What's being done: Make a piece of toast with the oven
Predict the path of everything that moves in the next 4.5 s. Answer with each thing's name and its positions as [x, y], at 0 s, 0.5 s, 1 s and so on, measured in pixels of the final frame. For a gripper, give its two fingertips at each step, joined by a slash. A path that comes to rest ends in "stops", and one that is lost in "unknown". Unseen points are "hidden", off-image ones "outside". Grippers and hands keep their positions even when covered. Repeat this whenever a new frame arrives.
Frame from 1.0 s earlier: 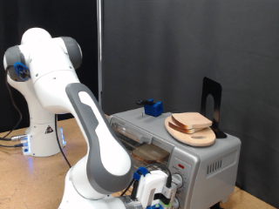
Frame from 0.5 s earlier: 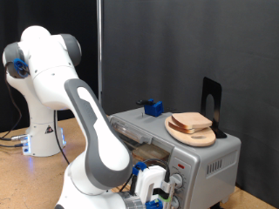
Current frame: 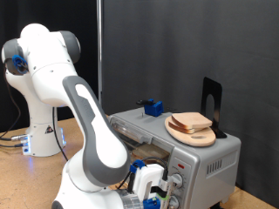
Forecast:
gripper: [166, 204]/[167, 200] [167, 205]/[167, 201] [168, 206]/[168, 202] [168, 206]/[168, 202] [169, 206]/[169, 202] outside/[175, 194] outside/[174, 191] outside/[174, 191] outside/[163, 192] outside/[130, 191]

